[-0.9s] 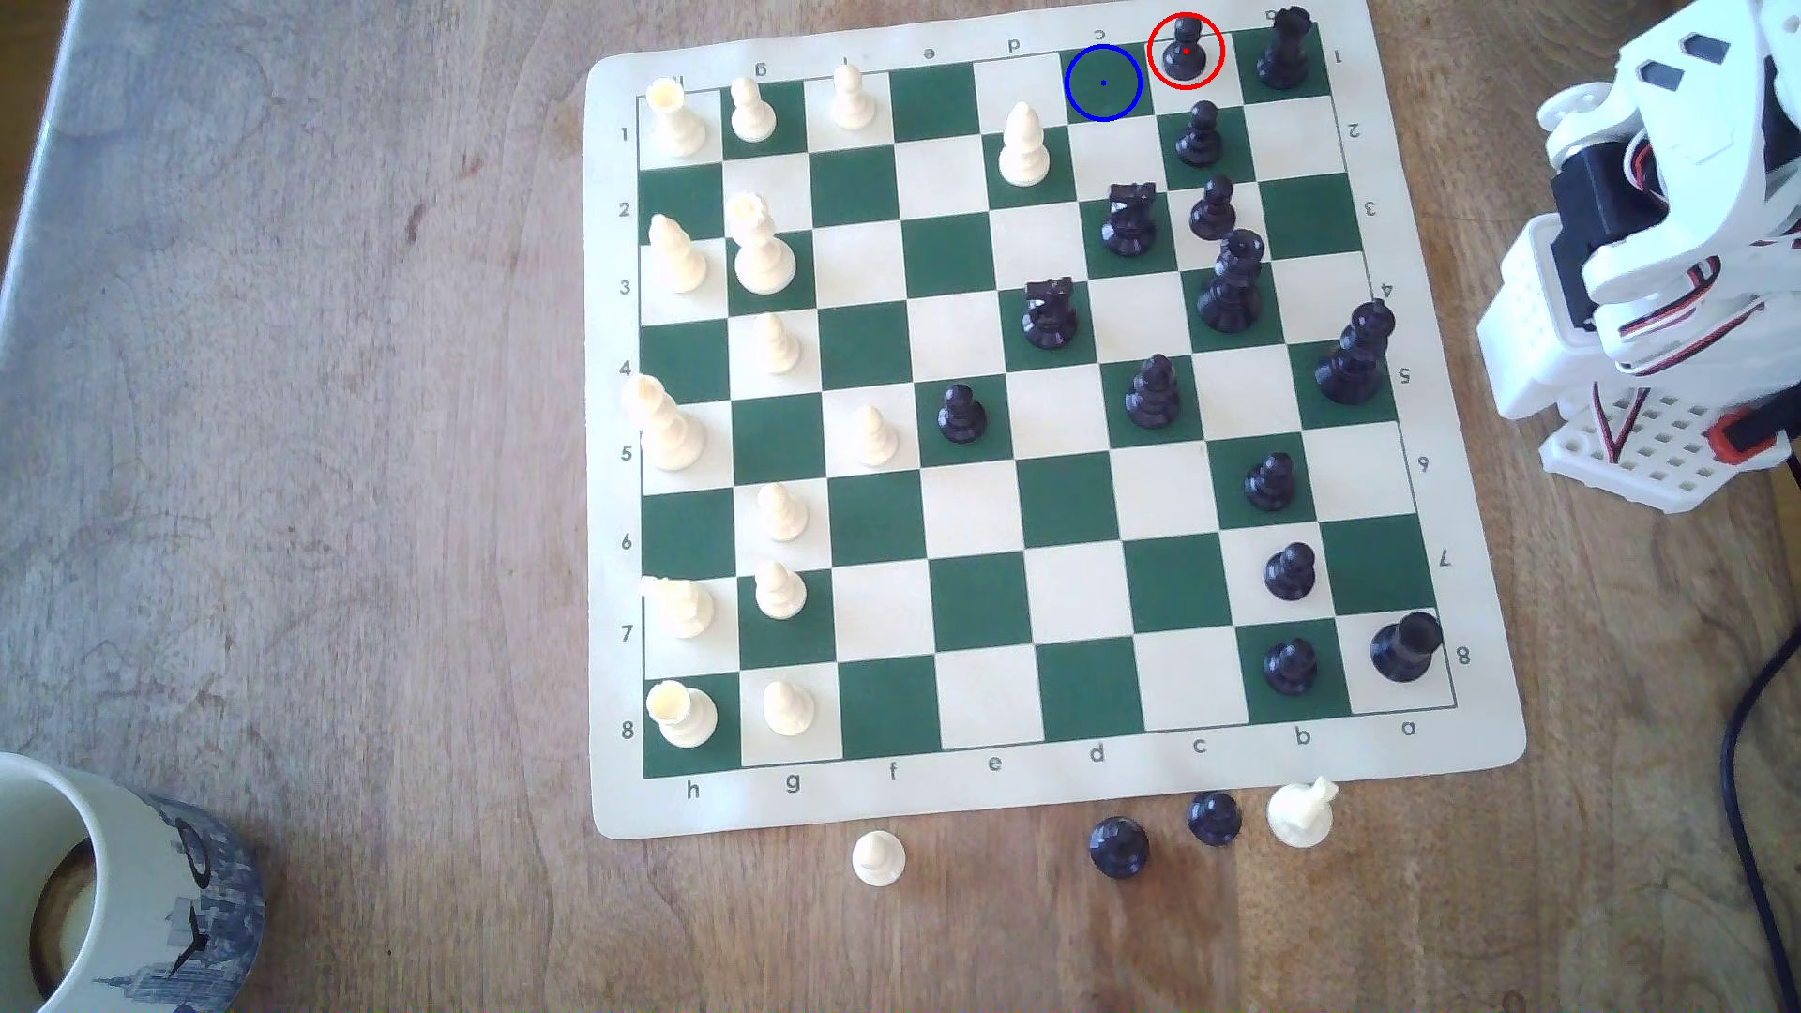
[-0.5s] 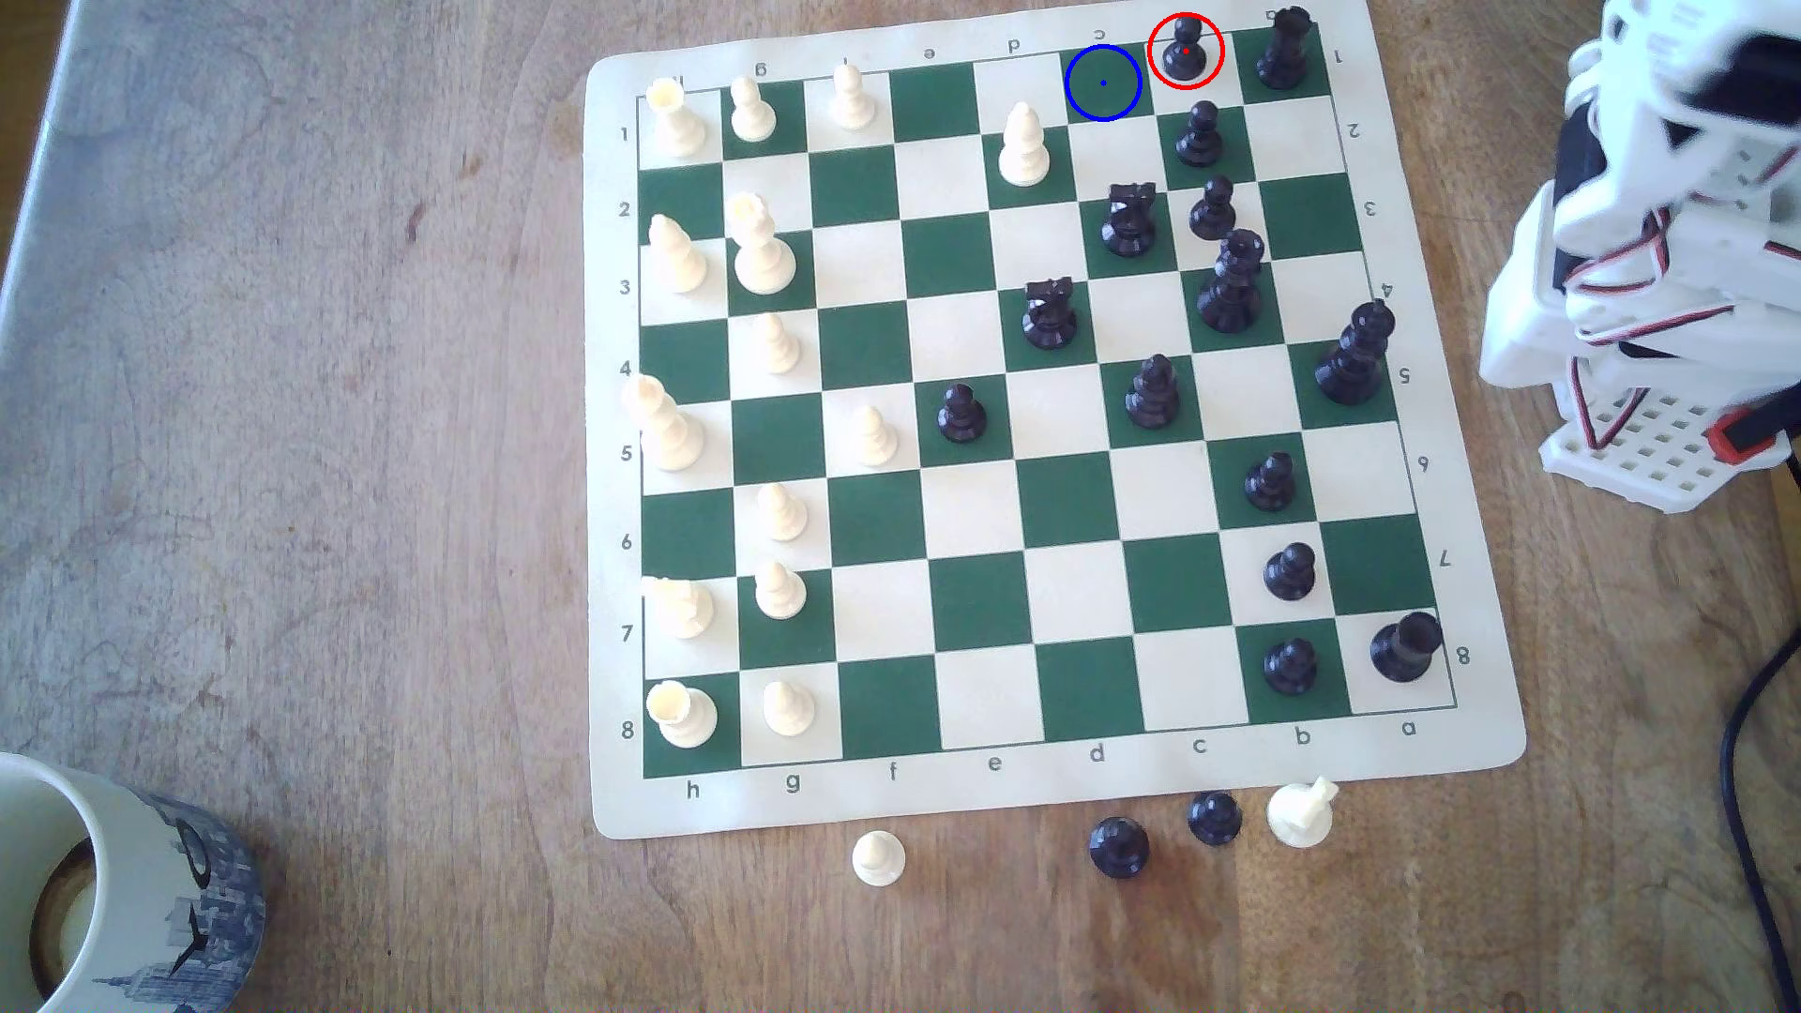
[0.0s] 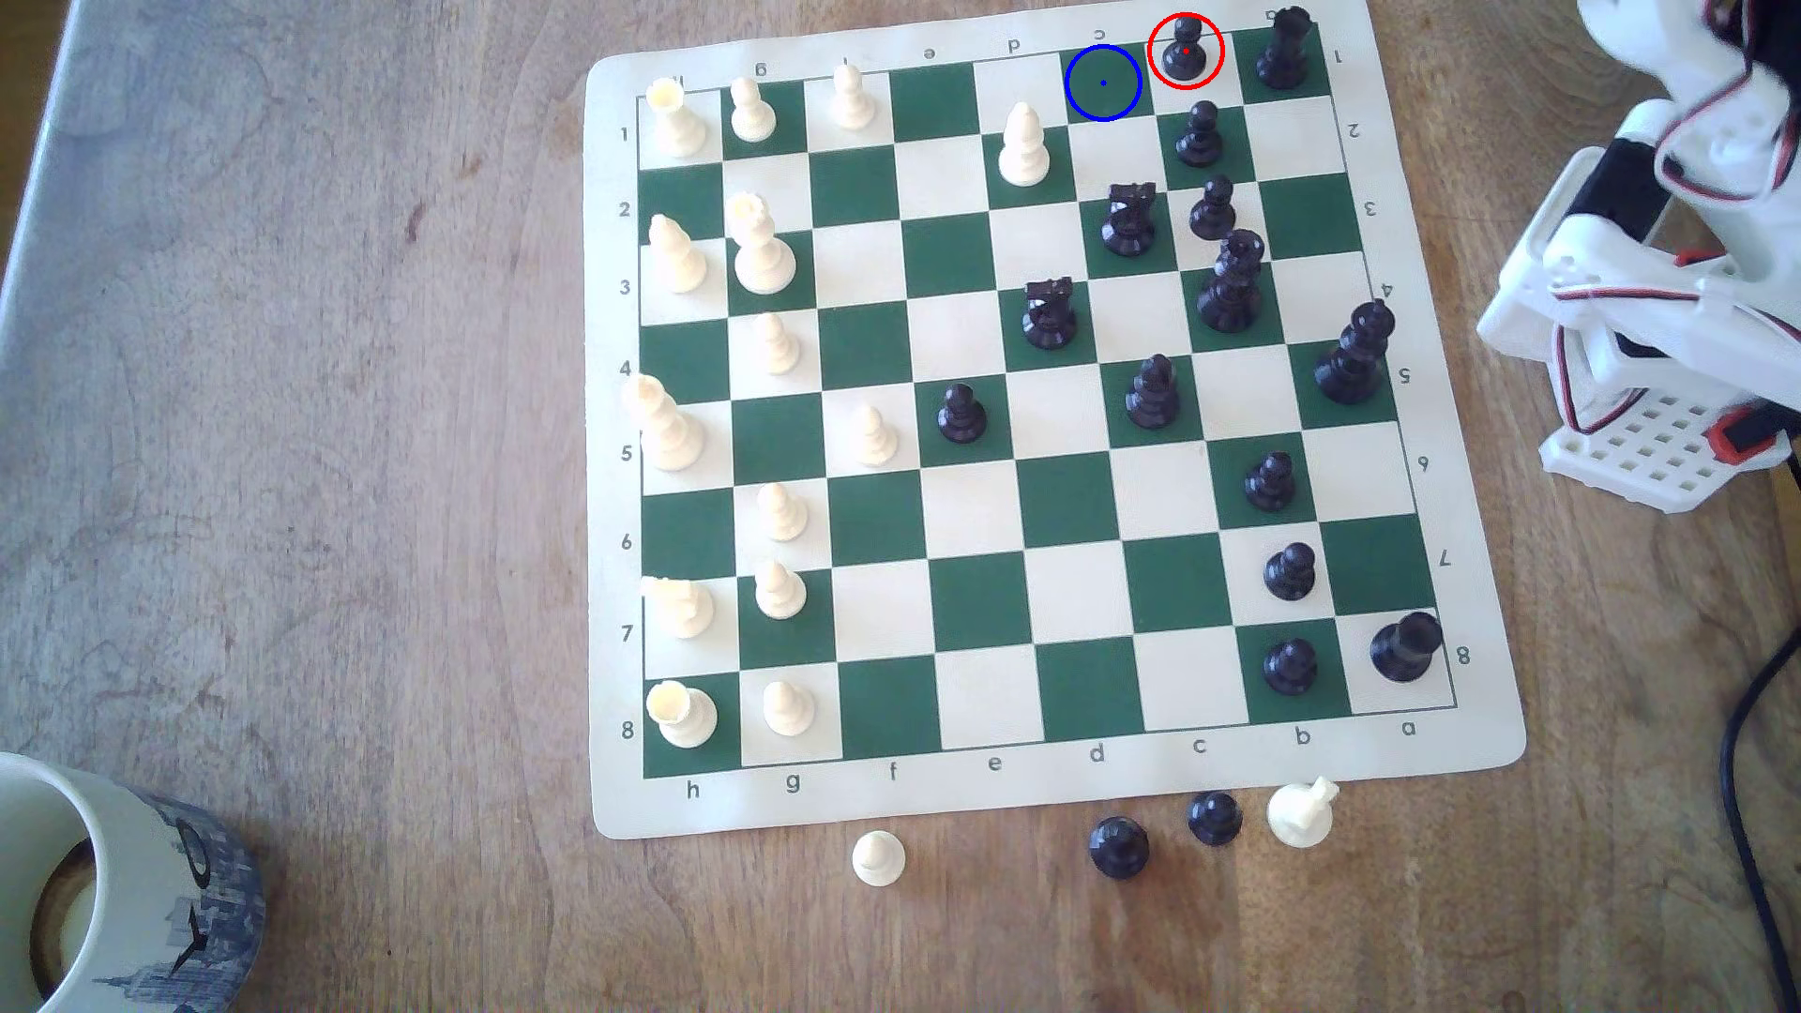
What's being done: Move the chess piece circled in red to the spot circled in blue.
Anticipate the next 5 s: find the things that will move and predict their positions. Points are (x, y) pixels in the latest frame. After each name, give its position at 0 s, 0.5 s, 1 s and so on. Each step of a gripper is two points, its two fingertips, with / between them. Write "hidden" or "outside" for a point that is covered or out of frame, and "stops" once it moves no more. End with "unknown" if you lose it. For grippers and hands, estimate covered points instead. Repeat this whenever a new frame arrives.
black pawn: (1185, 48) (1185, 48) (1185, 48) (1185, 48) (1185, 48) (1185, 48) (1185, 48) (1185, 48) (1194, 46) (1188, 39) (1138, 51)
gripper: outside outside outside outside (1186, 25)/(1215, 3) (1158, 42)/(1186, 20) (1168, 28)/(1196, 6) (1154, 34)/(1181, 13) (1153, 46)/(1163, 38) (1165, 23)/(1176, 13) (1099, 37)/(1109, 27)

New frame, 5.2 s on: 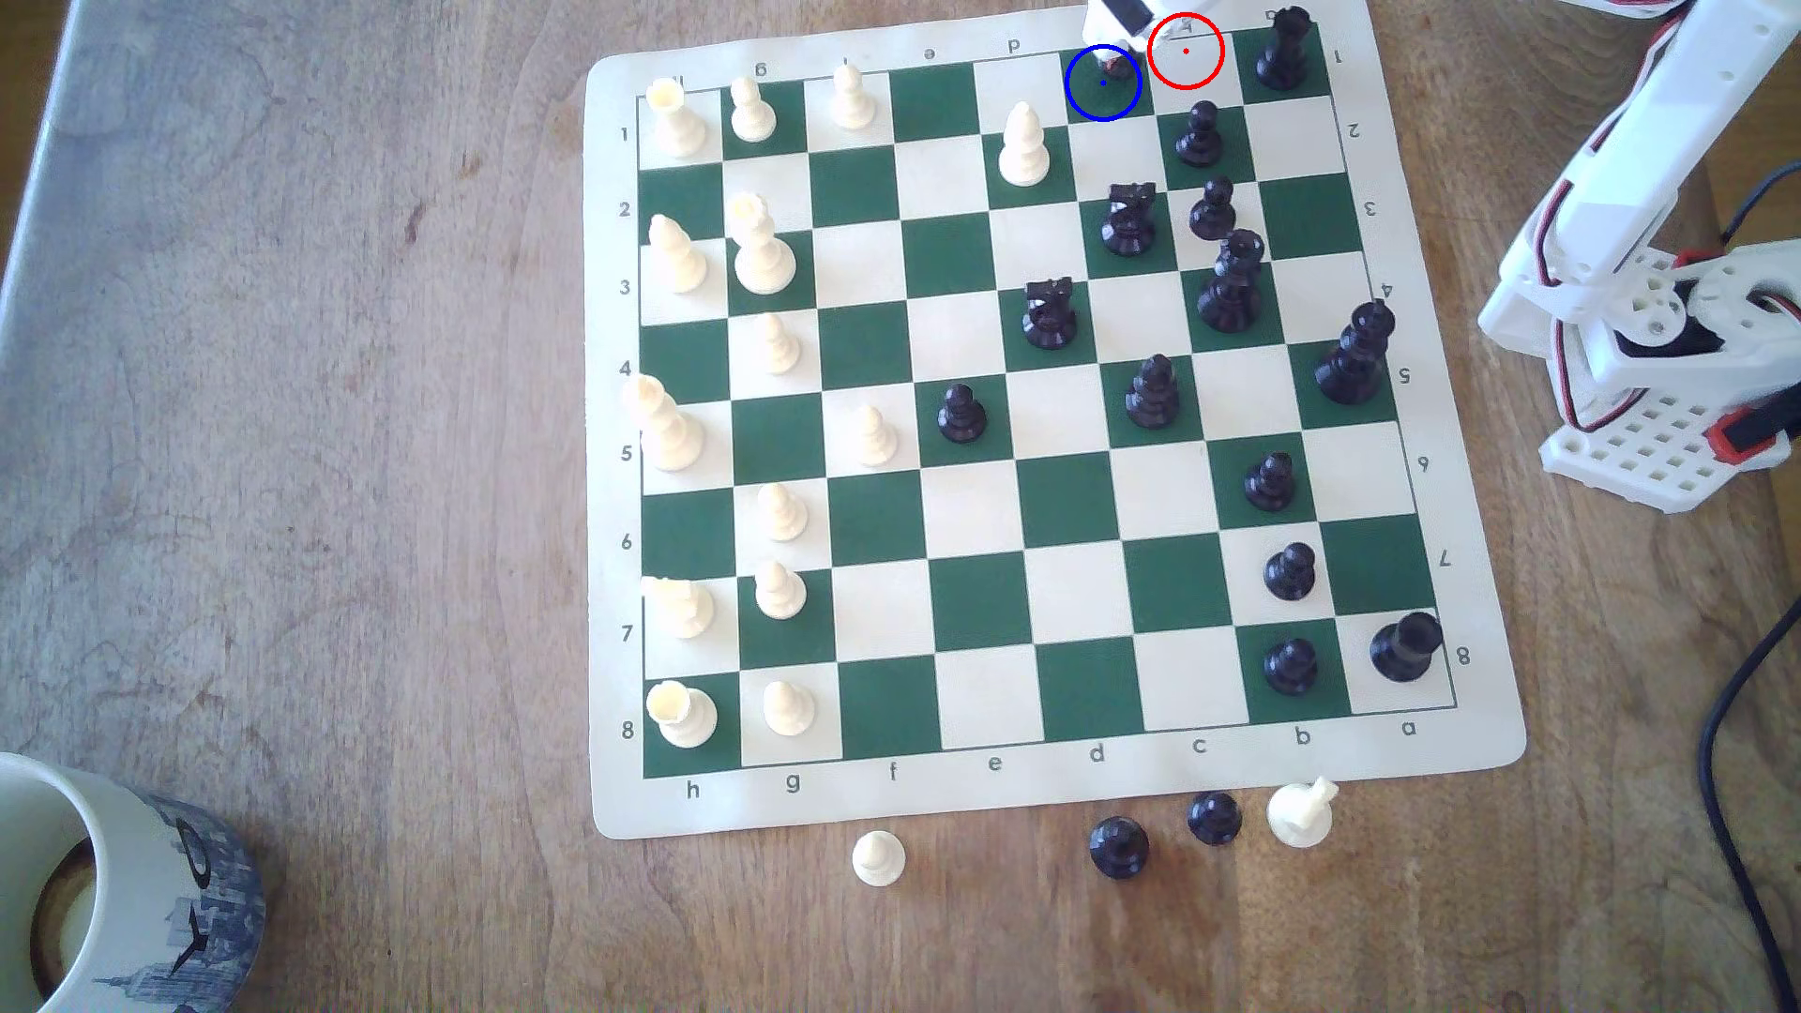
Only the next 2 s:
gripper: (1093, 49)/(1103, 40) (1081, 71)/(1090, 61) (1084, 64)/(1107, 40) (1126, 76)/(1154, 40) (1015, 133)/(1015, 131)

